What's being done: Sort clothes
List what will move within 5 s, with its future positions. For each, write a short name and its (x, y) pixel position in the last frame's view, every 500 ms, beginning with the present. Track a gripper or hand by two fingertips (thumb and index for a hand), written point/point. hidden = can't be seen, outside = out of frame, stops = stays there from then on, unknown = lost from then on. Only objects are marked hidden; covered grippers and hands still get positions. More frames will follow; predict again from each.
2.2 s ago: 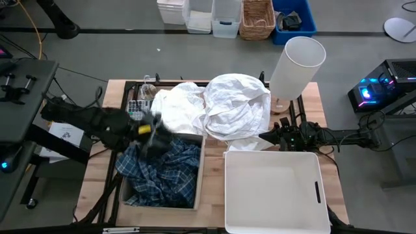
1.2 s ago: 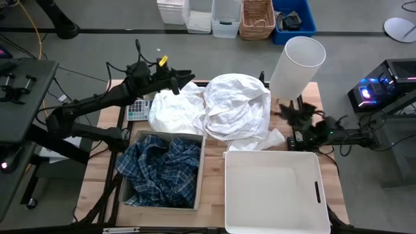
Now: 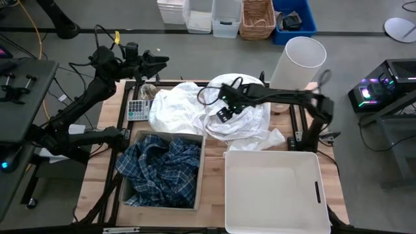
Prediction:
white shirt: (235, 108) (235, 109) (240, 110) (237, 101) (249, 153) (256, 183) (255, 179) (254, 176) stops
robot's left gripper: (169, 59)/(167, 64) (169, 59)/(166, 64) (165, 54)/(162, 60) (165, 53)/(162, 58) (163, 46)/(161, 49) (162, 46)/(158, 49) (164, 55)/(159, 62) (162, 60)/(156, 68) (162, 58)/(156, 65) (161, 52)/(156, 58) (161, 50)/(156, 57)
robot's right gripper: (225, 114)/(233, 109) (228, 120)/(238, 117) (237, 125)/(238, 125) (244, 94)/(244, 94) (272, 148)/(272, 148) (272, 188)/(273, 187) (276, 216)/(281, 206) (237, 149)/(244, 144) (240, 120)/(244, 116) (247, 120)/(247, 120) (238, 133)/(239, 133)

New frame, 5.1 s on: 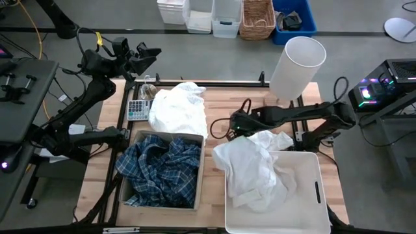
white shirt: (254, 175) (255, 178) (252, 184) (253, 191) (264, 200) (258, 191) (249, 180) stops
bright white garment: (179, 110) (179, 110) (179, 110) (179, 110) (179, 110) (179, 110) (179, 110) (179, 110) (179, 110) (182, 111) (194, 114)
white plastic bin: (275, 192) (275, 193) (274, 196) (274, 198) (274, 198) (262, 184) (254, 175) stops
small white cloth: (264, 142) (264, 142) (264, 142) (264, 142) (264, 142) (261, 137) (259, 133) stops
robot's left gripper: (161, 50)/(156, 57) (161, 50)/(156, 57) (161, 50)/(156, 57) (161, 50)/(156, 57) (161, 50)/(157, 57) (162, 51)/(157, 57) (161, 55)/(156, 62) (163, 67)/(159, 73) (164, 74)/(164, 74) (165, 77)/(165, 77) (163, 74)/(163, 74)
robot's right gripper: (236, 133)/(236, 133) (233, 150)/(233, 150) (240, 176)/(240, 176) (242, 191)/(242, 191) (262, 205)/(262, 205) (238, 174)/(238, 174) (228, 143)/(228, 142) (190, 101)/(195, 98) (179, 109)/(185, 106) (190, 118)/(195, 114) (201, 119)/(201, 119)

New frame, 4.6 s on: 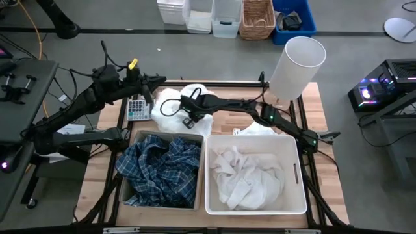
bright white garment: (183, 111) (201, 111) (233, 114) (253, 192) (253, 151) (242, 171) stops
robot's left gripper: (166, 78)/(166, 78) (163, 73)/(163, 73) (163, 72)/(163, 72) (168, 71)/(168, 71) (179, 88)/(179, 88) (170, 102)/(170, 102) (165, 99)/(165, 99) (174, 81)/(174, 81) (183, 89)/(183, 89) (159, 101)/(159, 101) (160, 113)/(160, 113)
robot's right gripper: (196, 119)/(198, 117) (201, 107)/(201, 107) (246, 89)/(246, 89) (269, 161)/(269, 161) (265, 126)/(265, 126) (249, 172)/(249, 172) (246, 186)/(252, 180) (254, 144)/(261, 137) (251, 119)/(254, 114) (243, 100)/(245, 96) (244, 95)/(244, 94)

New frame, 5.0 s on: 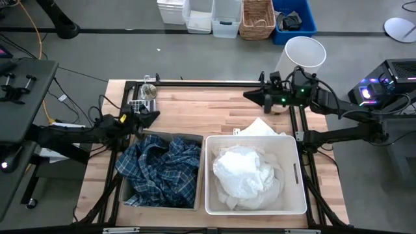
human hand: outside outside outside outside outside outside outside outside (0, 170)/(5, 164) (0, 163)/(4, 154) (0, 158)/(5, 147)
robot's right gripper: (244, 95)/(244, 94) (271, 99)/(271, 99) (263, 111)/(263, 111) (278, 113)/(278, 113) (284, 121)/(284, 121) (265, 130)/(265, 130) (259, 136)/(259, 136) stops

